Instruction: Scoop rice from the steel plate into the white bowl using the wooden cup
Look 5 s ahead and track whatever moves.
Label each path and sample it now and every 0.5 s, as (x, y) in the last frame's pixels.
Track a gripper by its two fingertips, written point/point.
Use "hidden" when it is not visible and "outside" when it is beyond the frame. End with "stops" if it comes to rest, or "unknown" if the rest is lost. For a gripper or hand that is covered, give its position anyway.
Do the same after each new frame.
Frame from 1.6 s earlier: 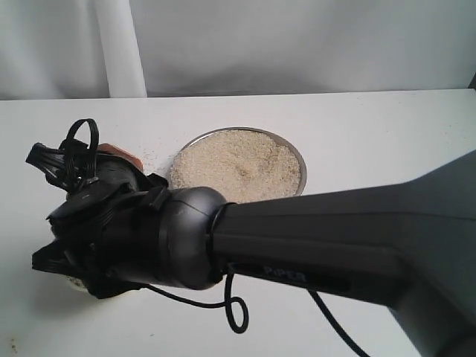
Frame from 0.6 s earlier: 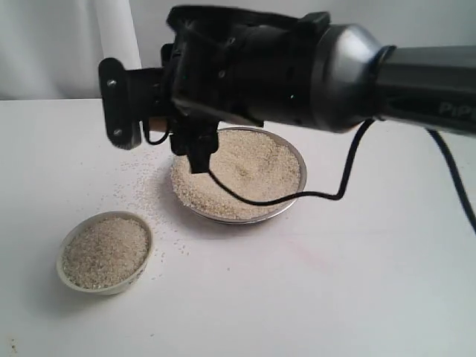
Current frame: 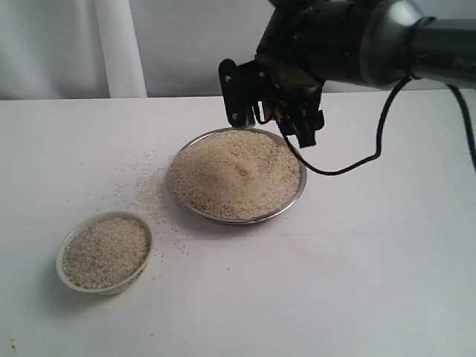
wooden cup: (278, 103) (279, 145) (278, 172) (271, 173) (253, 174) (238, 177) (235, 180) (232, 183) (229, 186) (226, 188) (219, 178)
steel plate of rice: (238, 176) (238, 176) (237, 176) (231, 175) (224, 174) (223, 174) (223, 174) (223, 176) stops
robot's right gripper: (298, 120)/(288, 74) (311, 148)/(279, 120) (311, 163)/(279, 138) (301, 169)/(270, 142) (293, 165)/(259, 142) (280, 159)/(244, 138) (266, 178)/(234, 153) (258, 192)/(228, 163) (248, 202)/(225, 168) (240, 211)/(227, 171) (231, 206)/(235, 166)

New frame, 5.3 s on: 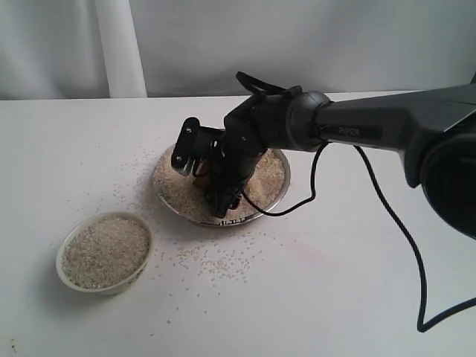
wooden cup: (213, 170) (196, 139) (178, 113) (147, 145) (137, 171) (127, 175) (117, 178) (112, 182) (115, 184) (132, 187) (134, 200)
robot's right gripper: (218, 200)/(229, 162) (192, 167)/(213, 131) (171, 102)/(203, 63) (131, 172)/(144, 118) (138, 197)/(135, 142) (134, 195)/(121, 143) (139, 192)/(116, 143) (145, 202)/(117, 159) (138, 201)/(106, 159) (162, 196)/(132, 154) (159, 221)/(122, 181)

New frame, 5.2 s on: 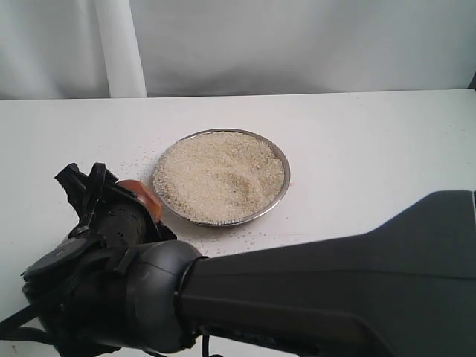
wooden cup: (132, 206) (117, 201) (114, 191) (111, 179) (118, 126) (134, 46) hidden (399, 36) (363, 129) (327, 179) (333, 185)
robot's right gripper: (152, 222)/(112, 183) (133, 216)/(87, 181) (126, 205)/(77, 174) (130, 180)/(75, 156) (136, 191)/(87, 160) (115, 138)/(111, 68) outside (360, 62)/(414, 31) (327, 143)/(371, 124) (298, 192)/(332, 168) (316, 201)/(351, 181)

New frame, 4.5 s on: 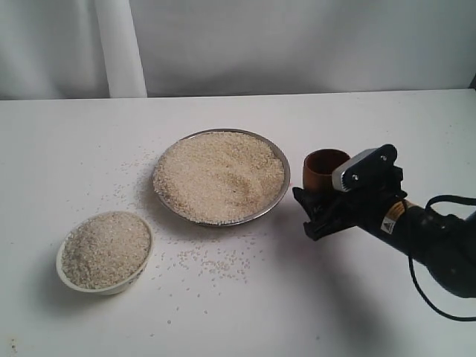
wooden cup: (327, 179) (333, 185) (340, 191) (346, 197) stops
robot's right gripper: (298, 192)/(332, 168) (316, 201)/(351, 181) (313, 204)/(347, 183) (313, 198)/(352, 178) (313, 184)/(353, 165) (329, 135)/(378, 107) (391, 51)/(409, 41) outside outside outside outside

